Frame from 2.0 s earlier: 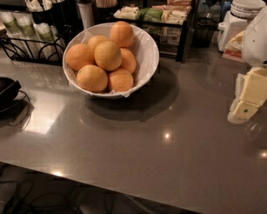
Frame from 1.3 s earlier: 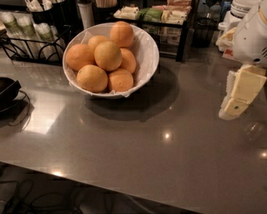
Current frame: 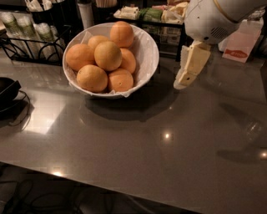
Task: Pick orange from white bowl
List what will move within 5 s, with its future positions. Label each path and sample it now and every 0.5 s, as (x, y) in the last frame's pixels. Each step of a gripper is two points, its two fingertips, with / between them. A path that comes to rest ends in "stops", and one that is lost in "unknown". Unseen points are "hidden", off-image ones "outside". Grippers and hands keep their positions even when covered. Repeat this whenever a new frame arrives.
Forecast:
robot gripper: (179, 86)/(164, 17) (169, 74)/(158, 10) (163, 66)/(153, 7) (158, 60)/(149, 4) (154, 56)/(146, 2) (151, 54)/(143, 1) (146, 54)/(141, 2) (145, 53)/(142, 3) (145, 50)/(143, 2) (144, 47)/(142, 0) (144, 47)/(143, 0)

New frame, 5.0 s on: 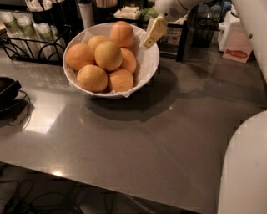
robot gripper: (144, 47)/(143, 0) (142, 43)/(140, 0) (141, 42)/(139, 0) (140, 41)/(137, 0) (136, 42)/(133, 0) (134, 42)/(130, 0) (130, 45)/(124, 5) (127, 47)/(120, 10) (125, 48)/(116, 11) (124, 49)/(115, 12) (125, 50)/(116, 15)

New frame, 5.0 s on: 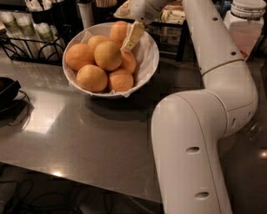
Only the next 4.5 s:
orange: (122, 34) (122, 34) (121, 34) (121, 33) (121, 33) (126, 29) (127, 29) (135, 29) (140, 31) (138, 41)
robot gripper: (125, 50)/(116, 15) (125, 50)/(116, 16) (124, 48)/(116, 18) (123, 46)/(116, 18) (122, 46)/(116, 18) (128, 40)/(119, 15) (129, 39)/(120, 15) (138, 40)/(129, 14) (143, 43)/(133, 16) (142, 55)/(132, 22)

